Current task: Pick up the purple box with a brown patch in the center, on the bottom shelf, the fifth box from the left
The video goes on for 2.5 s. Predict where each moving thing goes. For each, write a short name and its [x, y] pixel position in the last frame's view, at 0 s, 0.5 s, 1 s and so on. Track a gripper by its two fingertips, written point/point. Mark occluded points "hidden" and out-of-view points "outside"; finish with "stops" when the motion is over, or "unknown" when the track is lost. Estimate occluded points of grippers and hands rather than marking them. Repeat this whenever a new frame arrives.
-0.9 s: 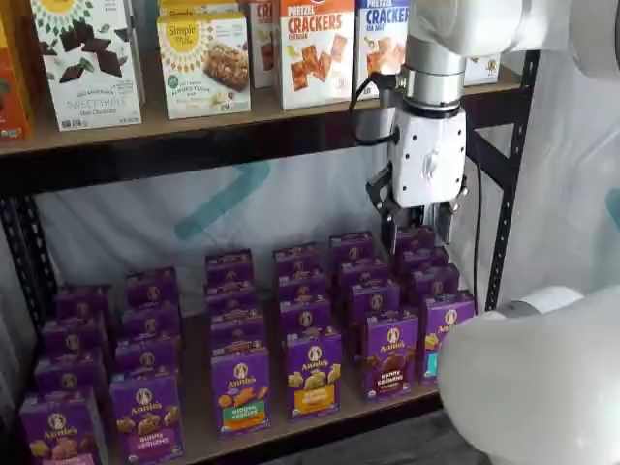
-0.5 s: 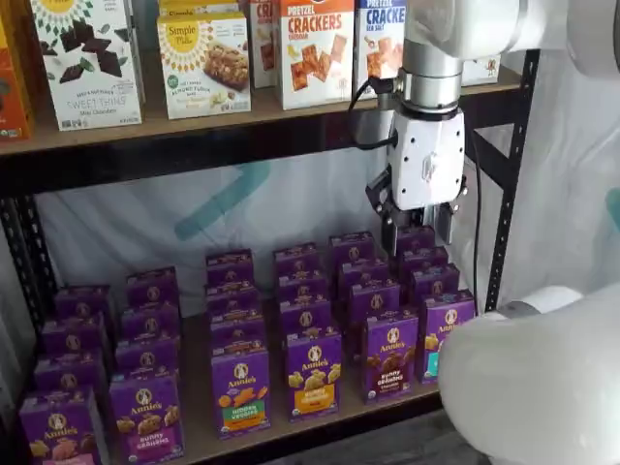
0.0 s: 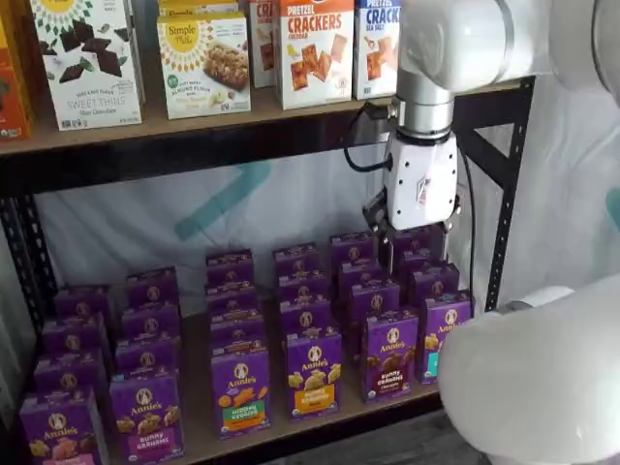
white two-finger gripper: [389, 273]/[444, 262] [385, 297]/[434, 288] [384, 316]/[430, 306] [385, 329]/[429, 319] [386, 342]/[428, 333] [387, 355]/[426, 346]

